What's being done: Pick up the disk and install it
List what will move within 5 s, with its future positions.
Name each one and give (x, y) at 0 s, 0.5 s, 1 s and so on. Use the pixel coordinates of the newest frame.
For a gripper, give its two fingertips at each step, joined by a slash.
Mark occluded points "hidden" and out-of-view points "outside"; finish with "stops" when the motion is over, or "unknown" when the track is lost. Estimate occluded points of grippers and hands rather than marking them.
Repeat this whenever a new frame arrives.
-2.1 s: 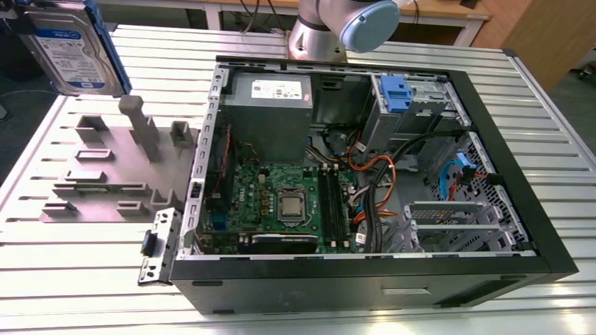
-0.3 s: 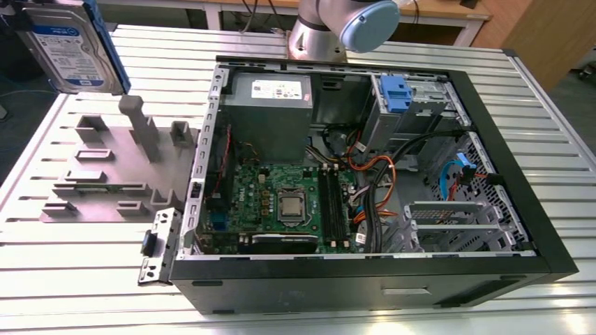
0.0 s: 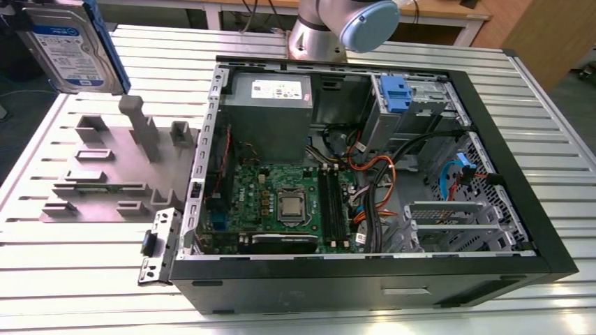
hard disk in blue caddy: (72, 49) (71, 48) (70, 47) (70, 46) (69, 44) (68, 42) (68, 42) (68, 42) (66, 41) stops
black robot gripper: (17, 25)/(29, 22) (16, 23)/(28, 20) (15, 21)/(27, 18) (14, 20)/(26, 17) (12, 17)/(25, 15) (11, 16)/(23, 13) (11, 16)/(23, 13) (11, 15)/(23, 13) (10, 14)/(22, 11) (8, 12)/(20, 10) (7, 10)/(19, 8)

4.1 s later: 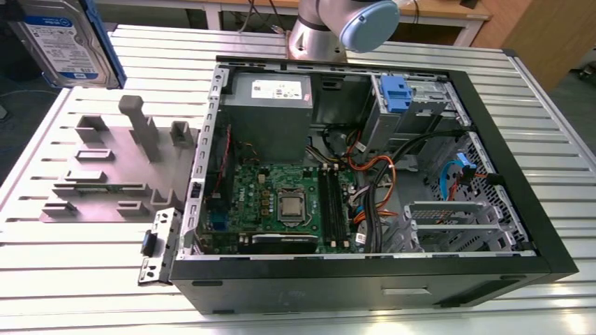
hard disk in blue caddy: (66, 41) (65, 39) (64, 37) (63, 34) (62, 32) (61, 31) (60, 29) (59, 28) (58, 27) stops
black robot gripper: (9, 14)/(21, 11) (8, 12)/(20, 9) (6, 10)/(18, 7) (5, 7)/(17, 5) (3, 5)/(15, 3) (2, 3)/(14, 1) (2, 2)/(13, 1) outside outside outside outside

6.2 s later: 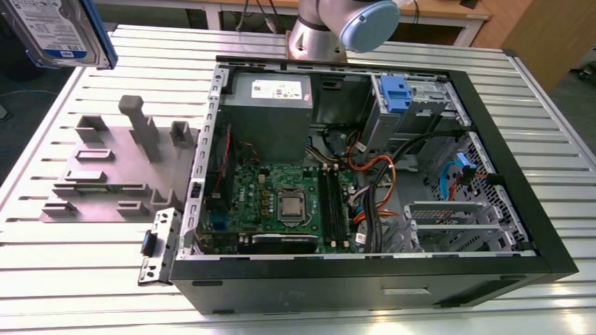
hard disk in blue caddy: (53, 17) (52, 14) (51, 13) (51, 12) (51, 12) (52, 12) (52, 11) (50, 7) (47, 3) (43, 1) (40, 0)

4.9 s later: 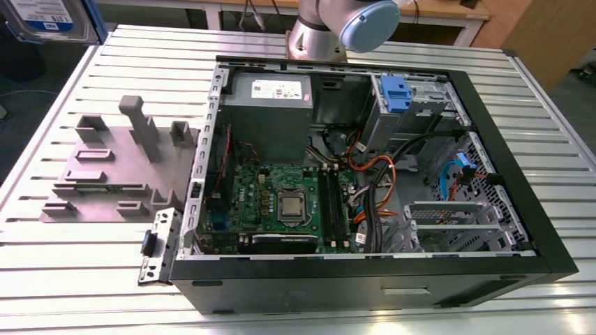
hard disk in blue caddy: (40, 0) (39, 0) (38, 0) (38, 0) (41, 0) (45, 0) (49, 0) (53, 0) (56, 0) (60, 0) (63, 0)

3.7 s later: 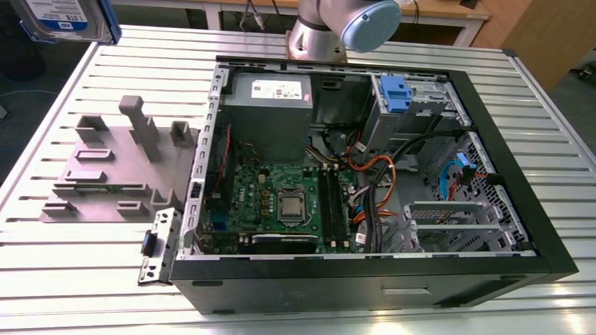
hard disk in blue caddy: (54, 0) (58, 0) (61, 0) (65, 0) (68, 0) (74, 0) (80, 0) (86, 0) stops

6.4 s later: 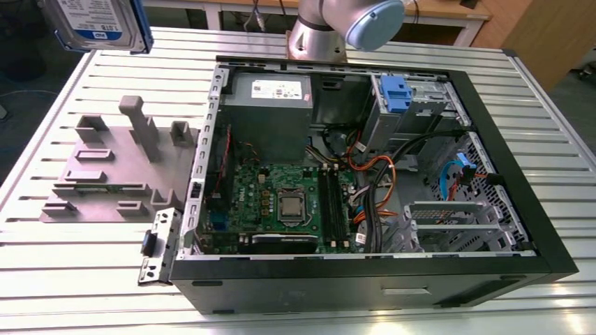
hard disk in blue caddy: (88, 0) (86, 3) (83, 6) (81, 9) (78, 13) (74, 20) (73, 24) (72, 26) (72, 27) (73, 27) (79, 28)

